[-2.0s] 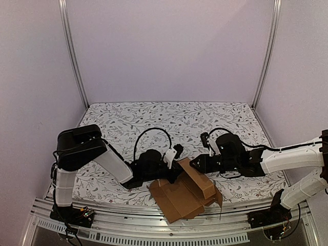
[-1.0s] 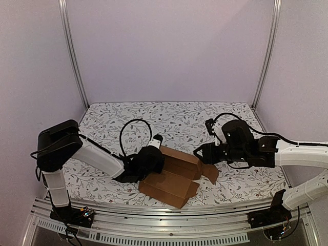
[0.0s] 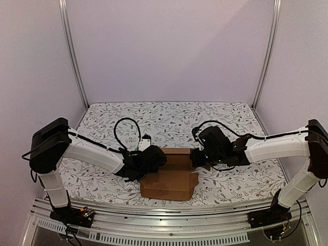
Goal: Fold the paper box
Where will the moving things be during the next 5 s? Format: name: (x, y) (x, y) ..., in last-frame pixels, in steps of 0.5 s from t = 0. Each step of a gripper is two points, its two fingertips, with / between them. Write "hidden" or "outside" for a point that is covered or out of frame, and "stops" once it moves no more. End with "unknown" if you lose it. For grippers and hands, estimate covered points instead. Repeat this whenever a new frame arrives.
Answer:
brown cardboard box: (171, 172) (169, 172) (169, 171) (170, 164) (172, 158) (171, 160) (170, 161) (171, 158) (166, 156) stops
robot's left gripper: (149, 158)/(150, 158) (148, 161)/(149, 161) (151, 161)/(151, 161) (151, 161)/(151, 160) (154, 157)/(155, 157) (155, 159)/(155, 158) (156, 156)/(157, 156) (156, 151)/(156, 151) (147, 143)/(148, 143) (145, 143)/(145, 142) (145, 144)/(145, 144)
robot's right gripper: (191, 156)/(191, 156) (185, 157)/(185, 156) (194, 147)/(194, 147) (201, 157)/(201, 157) (198, 153)/(198, 153) (192, 146)/(192, 146) (188, 151)/(188, 151) (197, 149)/(197, 149) (194, 151)/(194, 151) (180, 159)/(180, 159) (191, 165)/(191, 164)

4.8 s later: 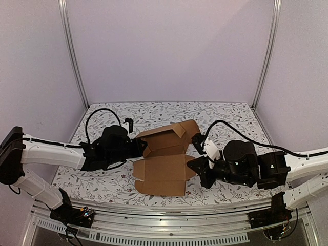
brown cardboard box: (165, 157) (168, 155) (171, 153) (164, 157) (160, 162) (158, 164) (154, 166) (150, 166) (147, 165) stops
robot's left gripper: (145, 144)/(146, 144) (148, 143)/(149, 143) (150, 146)/(150, 146) (148, 145)/(148, 145) (145, 144)/(145, 144) (144, 142)/(145, 142) (141, 144)/(142, 144) (135, 144)/(136, 144) (133, 144)/(133, 144) (128, 145)/(129, 145) (127, 145)/(128, 145)
robot's right gripper: (187, 164)/(187, 164) (193, 164)/(193, 164) (195, 166)/(196, 165) (199, 163)/(204, 157) (212, 146)/(219, 138) (193, 157)/(197, 146) (181, 159)/(185, 151) (172, 156)/(177, 148) (165, 156)/(171, 149) (162, 153)/(170, 146) (162, 150)/(170, 145)

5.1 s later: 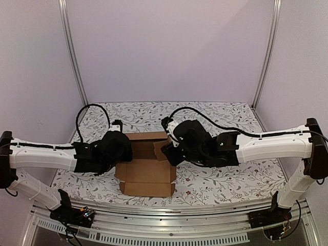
robot's right gripper: (162, 149)/(170, 145) (163, 145)/(170, 142) (162, 140)/(167, 139) (160, 139)/(165, 137) (163, 139)/(164, 138) (161, 138)/(165, 137) (160, 137)/(166, 135) (159, 130)/(167, 128) (162, 130)/(169, 128) (161, 145)/(176, 139) (167, 143)/(176, 140)

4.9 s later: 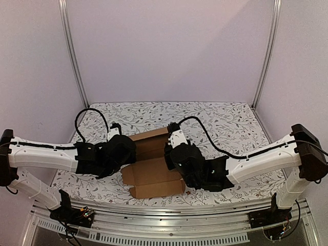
brown cardboard box: (152, 162) (151, 163) (152, 164) (166, 163) (183, 166) (195, 179) (195, 187) (194, 186) (194, 186) (191, 188) (187, 189)
robot's left gripper: (129, 149)/(130, 149) (128, 150)/(129, 149) (123, 151)/(134, 148) (119, 155)/(141, 153) (108, 146)/(129, 147) (114, 150)/(135, 154) (122, 155)/(143, 160) (133, 160)/(153, 166) (159, 151)/(178, 157) (167, 160)/(183, 165) (170, 164)/(178, 167)
robot's right gripper: (166, 144)/(177, 140) (169, 139)/(170, 138) (168, 138)/(169, 137) (174, 134)/(175, 134) (180, 137)/(180, 136) (188, 161)/(188, 159) (187, 166)/(189, 160) (186, 164)/(189, 157) (202, 164)/(207, 156) (210, 164)/(217, 156) (208, 163)/(215, 156)

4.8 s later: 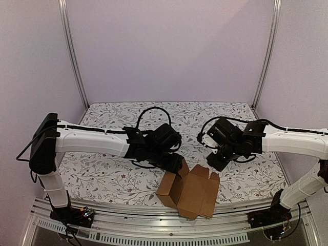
brown cardboard box: (189, 190) (185, 187) (182, 184) (182, 184) (180, 184) (178, 184) (177, 185) (177, 186) (180, 187) (183, 188) (183, 187)
robot's left gripper: (169, 163)/(181, 167) (164, 173)/(168, 174) (163, 175)/(166, 176) (162, 177)/(164, 178) (162, 176)/(164, 177) (162, 177)/(163, 178) (160, 180)/(161, 181) (155, 180)/(160, 182) (154, 174)/(161, 176) (144, 169)/(153, 171) (136, 168)/(146, 171)
robot's right gripper: (209, 164)/(216, 156) (204, 163)/(211, 156) (189, 148)/(197, 142) (180, 156)/(187, 148) (175, 163)/(181, 155) (174, 168)/(179, 161) (173, 170)/(177, 165) (177, 177)/(181, 172) (182, 176)/(182, 176) (182, 173)/(183, 173) (178, 170)/(180, 167)

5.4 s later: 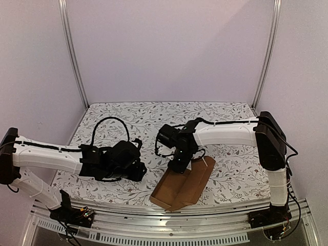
brown cardboard box: (182, 184) (182, 185) (182, 185) (179, 187) (177, 188) (177, 189) (177, 189) (177, 189) (177, 189) (176, 188) (170, 183)
robot's left gripper: (136, 168)/(146, 170) (135, 169)/(145, 171) (135, 169)/(145, 171) (135, 169)/(145, 171) (134, 168)/(144, 171) (132, 168)/(142, 170) (132, 168)/(142, 171) (143, 174)/(149, 176) (156, 171)/(163, 173) (157, 177)/(162, 178) (156, 175)/(156, 176)
robot's right gripper: (176, 171)/(180, 165) (181, 171)/(182, 168) (180, 171)/(180, 171) (177, 173)/(177, 172) (176, 173)/(176, 173) (174, 176)/(177, 169) (167, 165)/(174, 154) (191, 144)/(202, 132) (224, 159)/(234, 151) (211, 175)/(219, 172) (189, 166)/(196, 166)

